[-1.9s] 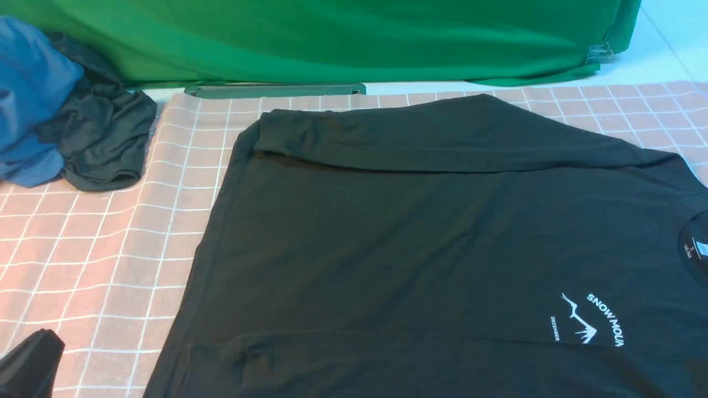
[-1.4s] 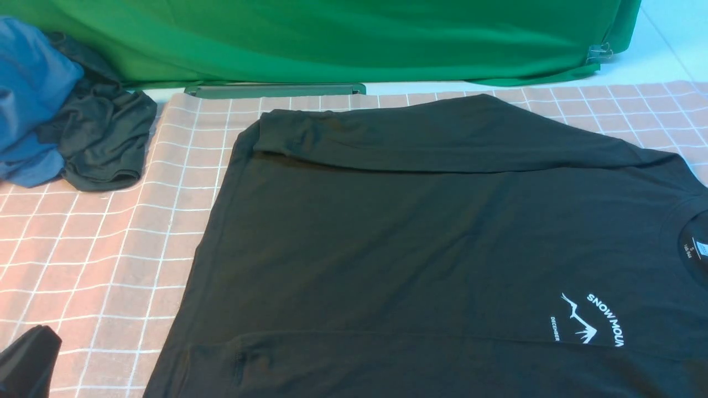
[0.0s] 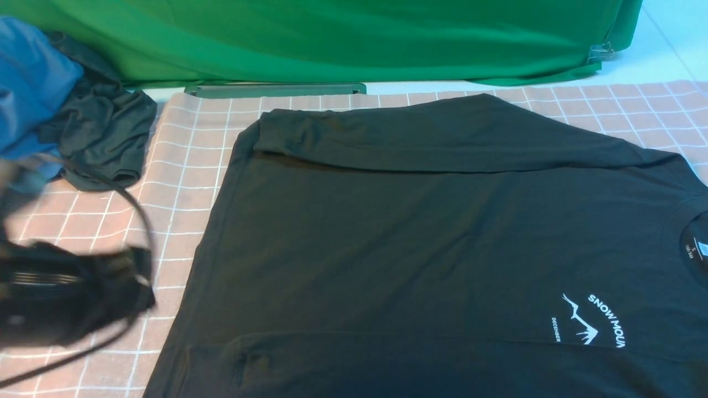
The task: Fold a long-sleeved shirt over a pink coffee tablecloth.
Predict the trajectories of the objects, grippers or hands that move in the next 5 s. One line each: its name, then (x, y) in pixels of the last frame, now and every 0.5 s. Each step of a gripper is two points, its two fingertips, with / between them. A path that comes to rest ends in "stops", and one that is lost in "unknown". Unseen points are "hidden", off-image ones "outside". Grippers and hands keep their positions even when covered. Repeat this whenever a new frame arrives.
robot's left gripper: (131, 285)/(132, 284) (171, 383)/(173, 383) (180, 348)/(214, 344) (182, 359)/(220, 355) (190, 362)/(194, 362) (202, 258)/(207, 257) (241, 154)/(245, 153) (255, 125)/(259, 125) (264, 100)/(268, 100) (235, 130)/(261, 129) (466, 322)/(468, 322)
robot's right gripper: outside outside (650, 237)/(654, 236) (649, 235)/(653, 234) (649, 236)/(653, 234) (649, 236)/(653, 234) (648, 236)/(653, 234) (648, 236)/(653, 234) (647, 236)/(653, 234) (647, 238)/(654, 235) outside

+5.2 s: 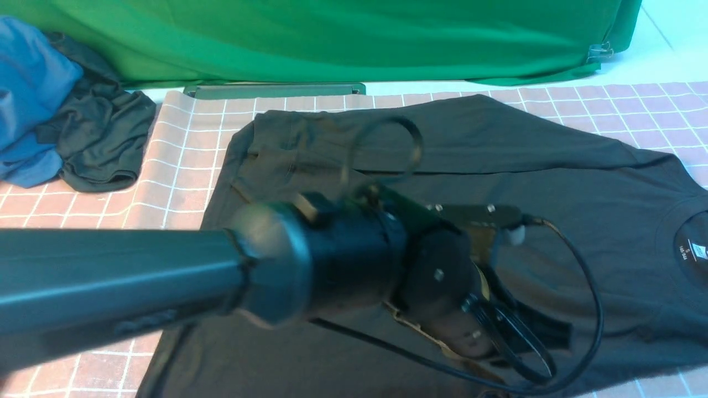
dark long-sleeved shirt: (440, 265) (440, 265) (440, 265) (440, 265) (440, 265) (440, 265) (440, 265) (440, 269) (441, 270) (445, 277) (451, 292)
robot's left gripper: (504, 347)/(516, 349) (496, 382)/(550, 391) (539, 395)/(546, 397) outside (511, 375)/(538, 384) (515, 377)/(564, 390) (528, 383)/(532, 384) outside outside outside outside
robot's right gripper: outside outside outside outside (691, 285)/(699, 284) (689, 279)/(698, 278) (686, 272)/(696, 271) (665, 299)/(702, 295) (645, 328)/(682, 322) outside outside

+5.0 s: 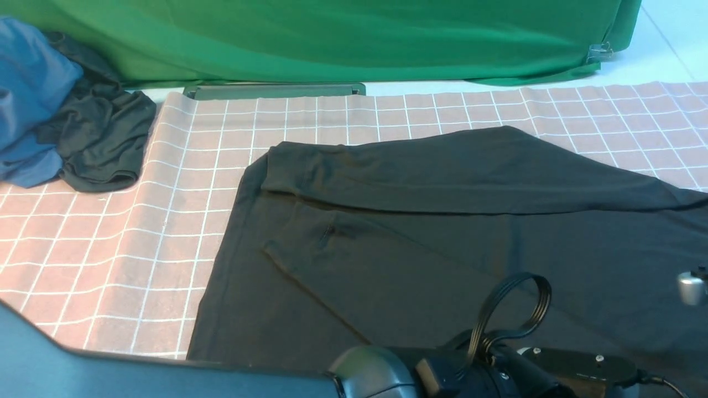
robot's left gripper: outside outside (293, 209)/(294, 208) (242, 190)/(262, 182) (253, 188)/(280, 177) (265, 188)/(270, 186) (253, 188)/(285, 179) (273, 188)/(275, 188) (270, 154)/(271, 154) (275, 121)/(276, 121) (255, 185)/(256, 185)

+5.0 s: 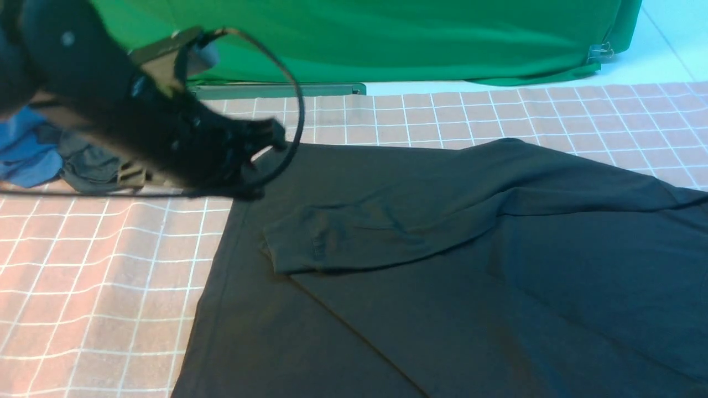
robot's left gripper: (255, 185)/(256, 185) (247, 255)/(255, 253) (257, 270)/(294, 268) (282, 267)/(286, 266) (275, 262)/(278, 262) (261, 256)/(265, 255) (255, 277)/(258, 276) (250, 286)/(254, 285) (249, 281)/(252, 280) (247, 277)/(250, 276) (244, 273)/(248, 272)
robot's right gripper: outside outside outside outside outside outside outside (695, 274)/(704, 273) outside (692, 266)/outside (694, 217)/outside

